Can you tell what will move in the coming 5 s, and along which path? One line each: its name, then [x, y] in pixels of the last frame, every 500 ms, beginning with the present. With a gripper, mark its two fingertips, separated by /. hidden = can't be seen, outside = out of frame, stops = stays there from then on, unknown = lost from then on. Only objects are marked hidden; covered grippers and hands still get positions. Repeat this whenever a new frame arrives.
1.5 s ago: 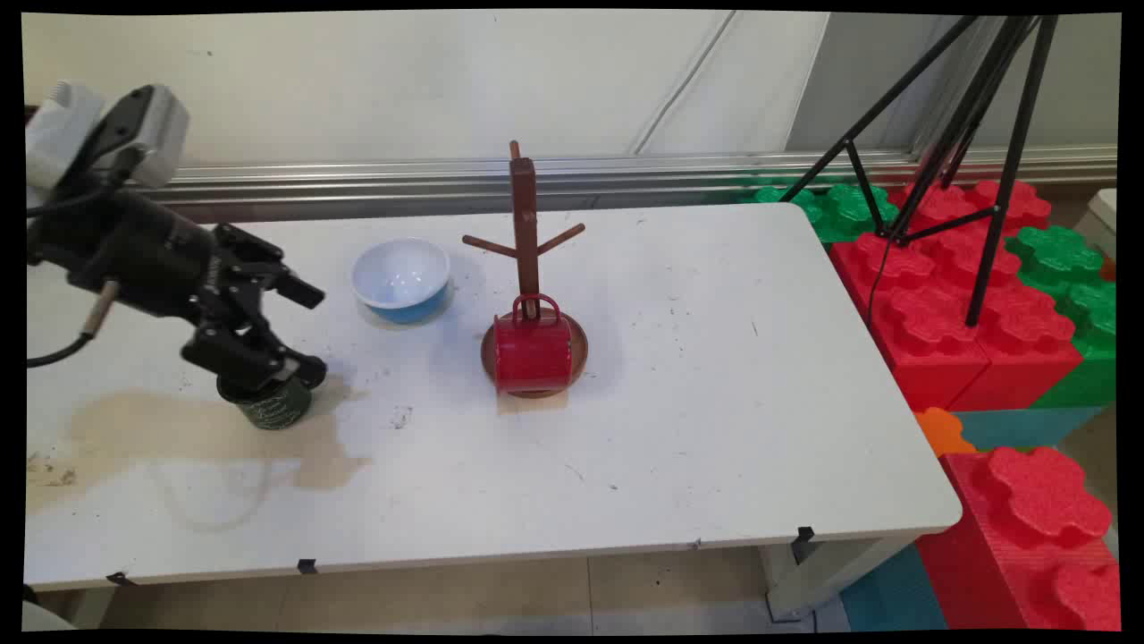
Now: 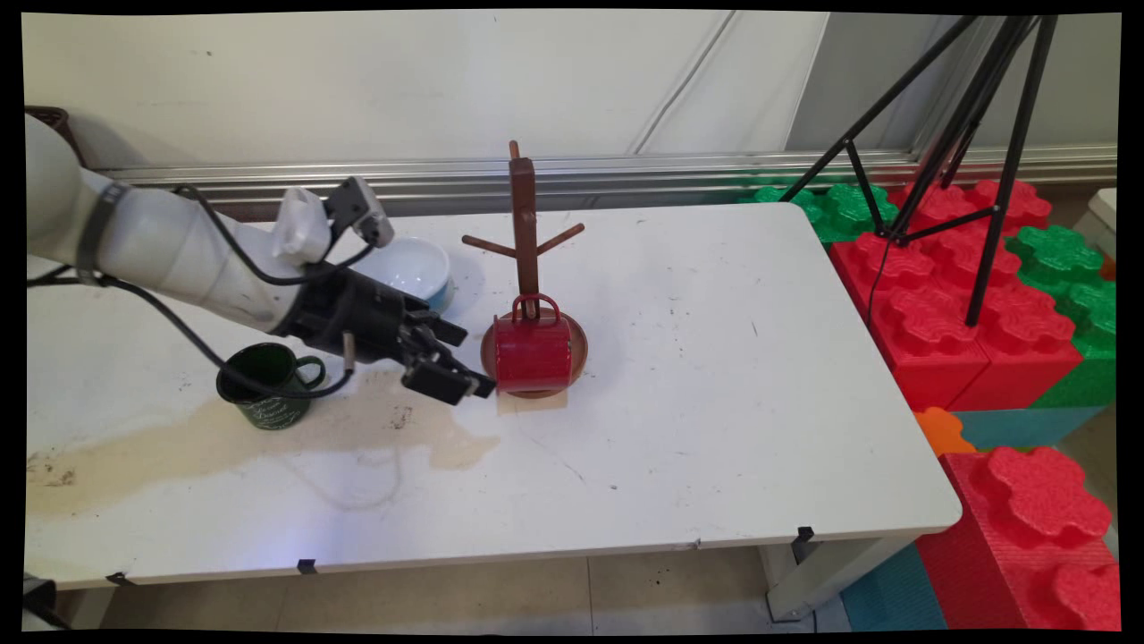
red mug: [533, 349] [533, 349] [533, 349] [537, 347] [541, 343] [525, 338] [528, 338] [527, 342] [522, 352] [496, 360] [445, 356]
black robot gripper: [492, 388]/[465, 336] [516, 391]/[488, 340] [540, 394]/[511, 343] [544, 385]/[527, 357] [546, 375]/[539, 367] [534, 369]/[526, 362] [537, 372]/[530, 365] [534, 377]/[528, 369] [527, 392]/[522, 381] [498, 402]/[493, 391] [438, 397]/[436, 386]

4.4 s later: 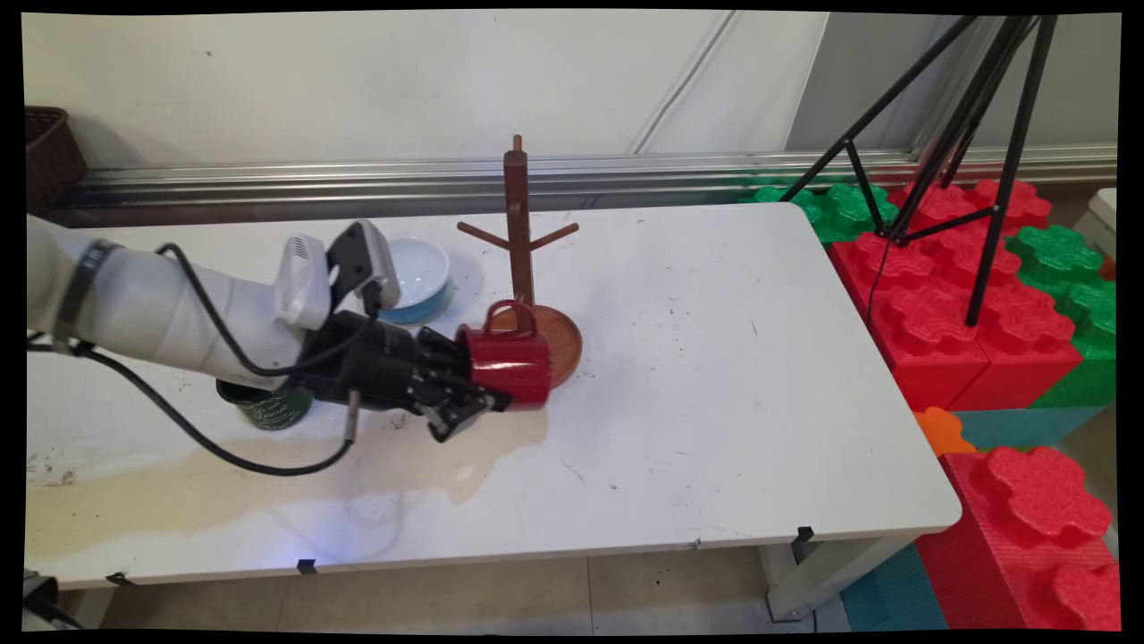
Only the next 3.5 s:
red mug: [506, 361] [455, 357] [405, 322] [374, 305] [375, 311] [392, 326] [400, 337] [407, 346]
black robot gripper: [509, 402]/[504, 392] [450, 398]/[447, 387] [395, 363]/[395, 353] [360, 343]/[362, 334] [359, 347]/[361, 338] [374, 359]/[378, 350] [380, 370]/[384, 360] [386, 382]/[389, 370]

